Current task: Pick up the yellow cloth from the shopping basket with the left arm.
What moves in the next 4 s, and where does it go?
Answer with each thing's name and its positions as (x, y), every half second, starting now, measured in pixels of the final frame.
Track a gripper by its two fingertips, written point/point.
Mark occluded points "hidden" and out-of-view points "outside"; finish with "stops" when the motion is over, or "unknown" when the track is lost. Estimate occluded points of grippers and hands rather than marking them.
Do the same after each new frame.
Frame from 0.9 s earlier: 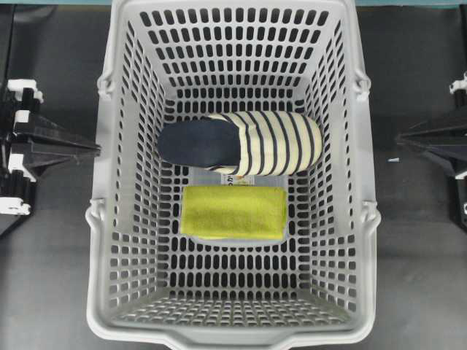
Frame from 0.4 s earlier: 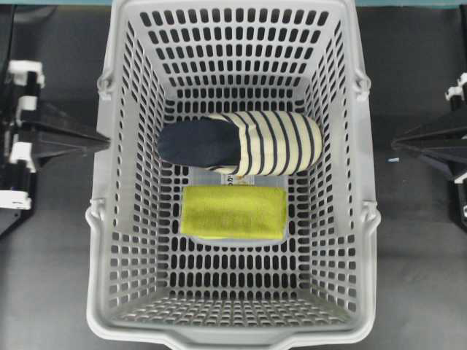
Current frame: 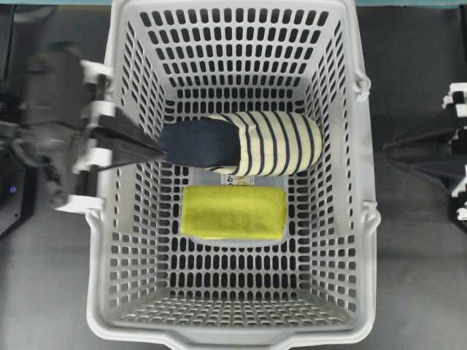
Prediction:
yellow cloth: (233, 212) (233, 212) (233, 212) (233, 213) (231, 215) (235, 202) (238, 189) (233, 189) (214, 182)
robot's left gripper: (180, 149)/(180, 154) (231, 169)/(229, 183) (249, 181)/(243, 237) (253, 193)/(247, 244) (247, 212)/(245, 226) (266, 200)/(264, 214) (264, 179)/(262, 196) (258, 181)/(256, 197) (233, 173)/(231, 189)
robot's right gripper: (402, 164)/(400, 137) (404, 174)/(401, 117) (405, 173)/(402, 116) (410, 172)/(406, 114) (413, 171)/(409, 113) (422, 169)/(417, 109) stops

